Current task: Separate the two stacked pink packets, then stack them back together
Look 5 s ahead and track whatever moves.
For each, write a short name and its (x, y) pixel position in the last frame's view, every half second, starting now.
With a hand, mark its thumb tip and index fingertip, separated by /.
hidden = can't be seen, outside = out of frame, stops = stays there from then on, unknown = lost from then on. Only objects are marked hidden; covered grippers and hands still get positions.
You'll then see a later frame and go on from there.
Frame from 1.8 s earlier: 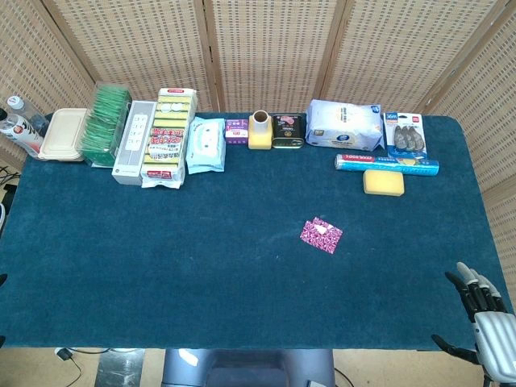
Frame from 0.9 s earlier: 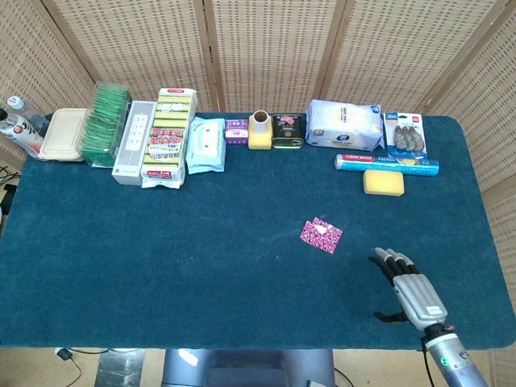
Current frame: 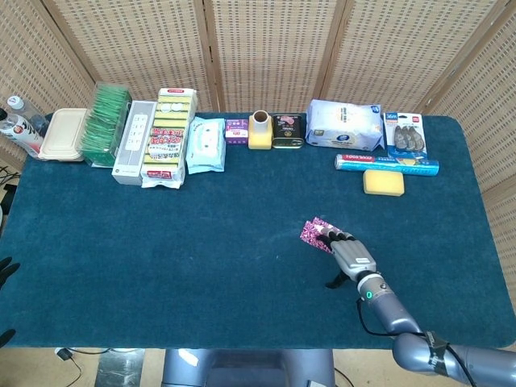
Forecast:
pink patterned packet: (318, 235) (316, 236) (304, 242) (290, 255) (285, 261) stops
pink patterned packet: (320, 239) (320, 239) (320, 239) (320, 239) (320, 239) (320, 239) (318, 238) (307, 237) (286, 241) (282, 244) (282, 244)
left robot hand: (14, 330)/(19, 264) (15, 330)/(20, 264) (15, 331)/(21, 264) (16, 332)/(22, 265) (18, 332)/(26, 266) (20, 333)/(29, 267) stops
right robot hand: (326, 285)/(317, 236) (319, 284)/(311, 236) (308, 291)/(298, 243) (299, 302)/(284, 253) (312, 292)/(300, 241) (331, 290)/(319, 239) (329, 293)/(319, 244) (318, 292)/(306, 244) (301, 297)/(287, 248) (295, 293)/(281, 243) (306, 280)/(299, 235)

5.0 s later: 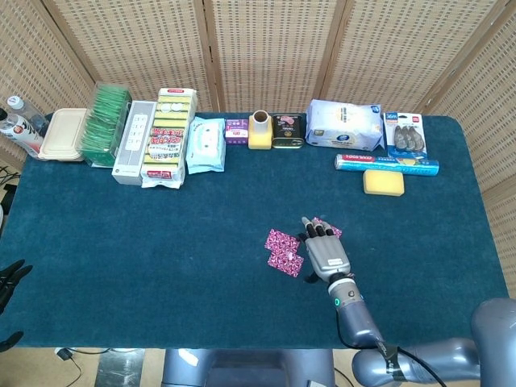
pink patterned packet: (285, 261) (285, 261) (285, 261) (285, 261) (285, 261) (285, 260) (284, 259) (288, 253) (313, 239) (324, 233) (323, 232)
right robot hand: (306, 280)/(299, 235) (295, 281)/(292, 238) (290, 281)/(289, 239) (293, 278)/(293, 235) (294, 278)/(294, 235) (294, 277)/(295, 237) (294, 276)/(294, 238) (299, 269)/(300, 232) (322, 256)/(328, 222) (332, 249)/(341, 217) (331, 248)/(340, 217)

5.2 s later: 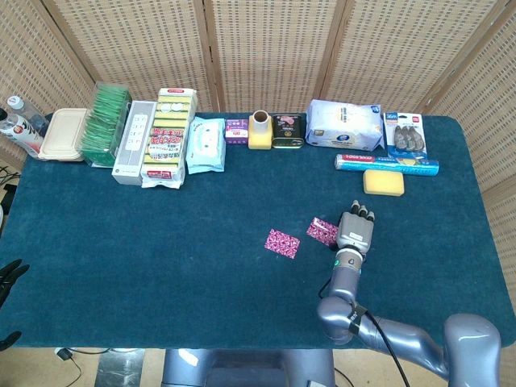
pink patterned packet: (282, 244) (282, 244) (282, 244) (282, 244) (282, 244) (282, 244) (282, 244) (282, 244) (281, 245) (290, 239) (318, 229)
right robot hand: (331, 248)/(340, 217) (329, 250)/(338, 218) (320, 250)/(331, 215) (290, 261)/(295, 226) (293, 258)/(302, 222) (286, 262)/(295, 225) (283, 260)/(292, 224) (281, 260)/(290, 225) (280, 260)/(289, 226) (289, 254)/(298, 220) (317, 244)/(327, 210)

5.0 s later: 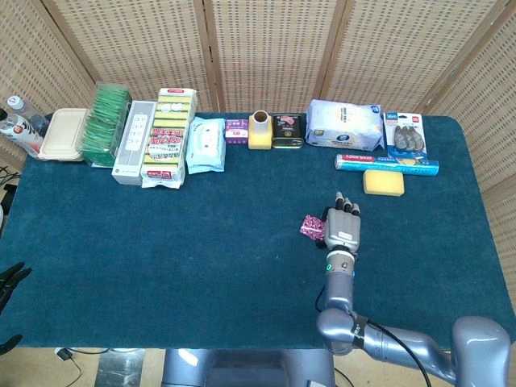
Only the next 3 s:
left robot hand: (22, 335)/(31, 268) (21, 335)/(30, 268) (21, 334)/(30, 268) (20, 334)/(28, 267) (19, 335)/(27, 268) (19, 336)/(26, 269) (15, 337)/(21, 271)
right robot hand: (317, 244)/(327, 210) (320, 246)/(329, 213) (320, 245)/(328, 212) (321, 246)/(331, 213) (321, 248)/(331, 214) (318, 248)/(327, 213) (306, 251)/(310, 204)

